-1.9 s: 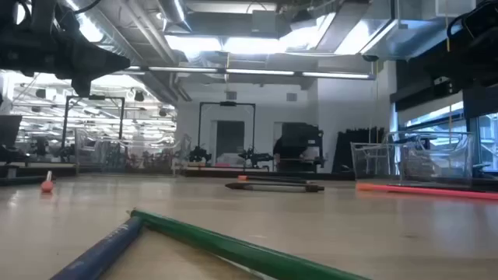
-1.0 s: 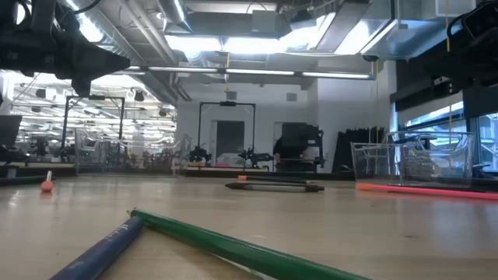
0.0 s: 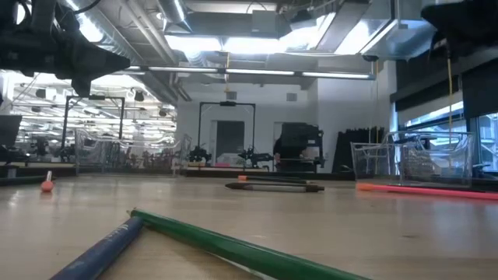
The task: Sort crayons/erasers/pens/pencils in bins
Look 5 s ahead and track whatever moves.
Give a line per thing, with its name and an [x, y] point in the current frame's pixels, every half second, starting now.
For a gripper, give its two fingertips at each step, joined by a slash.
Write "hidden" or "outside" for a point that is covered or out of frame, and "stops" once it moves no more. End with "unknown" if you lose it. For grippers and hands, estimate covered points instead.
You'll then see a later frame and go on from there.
robot's left gripper: [130, 63]/[130, 63] [128, 32]/[128, 32] outside [102, 53]/[102, 53] [88, 52]/[88, 52] [78, 73]/[78, 73] [64, 77]/[68, 76] [27, 93]/[47, 95] [38, 136]/[58, 139] [38, 173]/[57, 174] [29, 191]/[49, 191]
robot's right gripper: [424, 8]/[422, 10] [424, 5]/[421, 7] [407, 24]/[406, 26] [406, 18]/[405, 20] [401, 19]/[400, 20] [410, 15]/[408, 17] [406, 13]/[405, 16] [406, 14]/[405, 16] [406, 14]/[405, 16] [407, 12]/[406, 14] [407, 10]/[406, 12]

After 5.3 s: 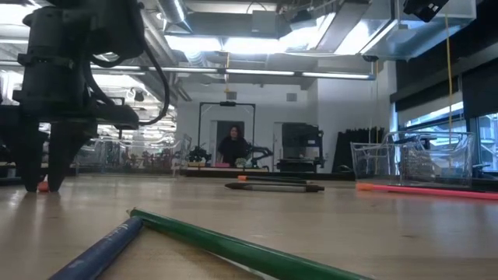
pink pencil with orange eraser cap: [45, 185] [65, 184] [75, 163] [92, 128] [111, 118] [129, 108] [138, 115] [139, 132] [140, 147] [141, 168] [141, 173]
robot's left gripper: [25, 195]/[42, 195] [30, 195]/[31, 195] [52, 166]/[52, 166] [98, 103]/[98, 103] [108, 71]/[109, 71] [120, 85]/[120, 85] [110, 118]/[111, 119] [108, 138]/[109, 139] [111, 146]/[111, 146] [114, 147]/[115, 148] [119, 129]/[121, 131]
robot's right gripper: [407, 10]/[406, 12] [407, 10]/[405, 12] [404, 6]/[402, 8] [391, 12]/[390, 14] [385, 7]/[384, 9] [380, 12]/[379, 14] [376, 11]/[376, 13] [371, 13]/[371, 14] stops

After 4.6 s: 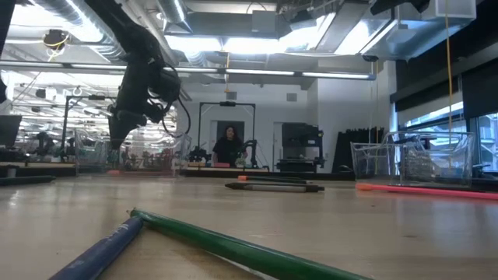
robot's left gripper: [113, 147]/[115, 148] [123, 118]/[126, 119] [146, 66]/[148, 64] [151, 53]/[153, 50] [149, 50]/[151, 46] stops
robot's right gripper: [371, 12]/[371, 13] [369, 11]/[369, 12] [353, 23]/[353, 23] [348, 75]/[347, 76] [319, 118]/[317, 122] [309, 158]/[309, 162] [332, 187]/[329, 186] [326, 193]/[322, 192] stops

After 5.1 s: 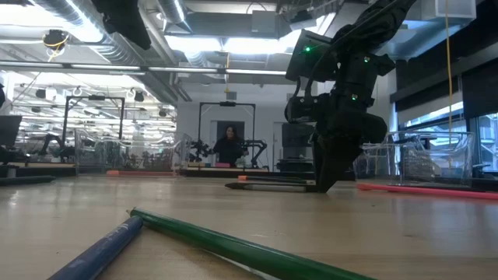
black pen: [275, 187] [273, 180] [263, 187] [263, 187] [263, 187] [263, 187] [264, 184] stops
gray crayon: [276, 188] [321, 198] [416, 210] hidden hidden hidden hidden hidden hidden hidden hidden
robot's right gripper: [322, 194]/[321, 193] [321, 193]/[321, 193] [310, 180]/[310, 180] [313, 180]/[313, 180] [313, 180]/[311, 180] [313, 194]/[311, 194] [312, 195]/[312, 195] [310, 195]/[310, 195] [310, 195]/[310, 195] [307, 178]/[307, 178] [307, 177]/[307, 177]

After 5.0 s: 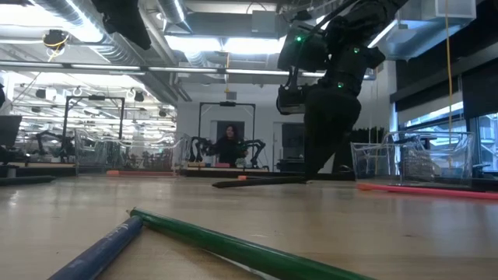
black pen: [262, 182] [258, 187] [258, 187] [259, 183] [256, 180] [252, 180] [251, 183] [249, 187] [249, 187] [249, 187] [244, 187]
robot's right gripper: [307, 177]/[307, 177] [307, 176]/[306, 177] [307, 182]/[306, 182] [305, 191]/[303, 191] [301, 190]/[301, 190] [301, 190]/[301, 190] [300, 183]/[300, 183] [286, 165]/[285, 166] [282, 170]/[279, 172] [282, 197]/[278, 196] [280, 198]/[280, 198]

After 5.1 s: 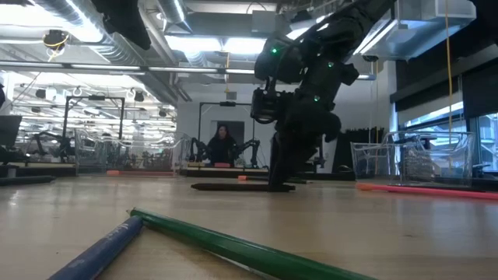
black pen: [243, 187] [244, 187] [245, 187] [245, 186] [245, 186] [245, 186] [248, 186] [253, 185] [255, 185] stops
robot's left gripper: [148, 48]/[148, 45] [148, 48]/[148, 45] [148, 48]/[148, 45] [148, 48]/[148, 45] [148, 48]/[148, 45] [148, 49]/[148, 45] [148, 49]/[148, 45] [148, 49]/[149, 46] [148, 49]/[149, 46] [149, 50]/[149, 47] [141, 82]/[141, 80]
robot's right gripper: [281, 199]/[280, 198] [280, 194]/[280, 194] [281, 173]/[281, 173] [287, 166]/[286, 167] [283, 176]/[281, 177] [293, 178]/[290, 180] [294, 184]/[291, 185] stops

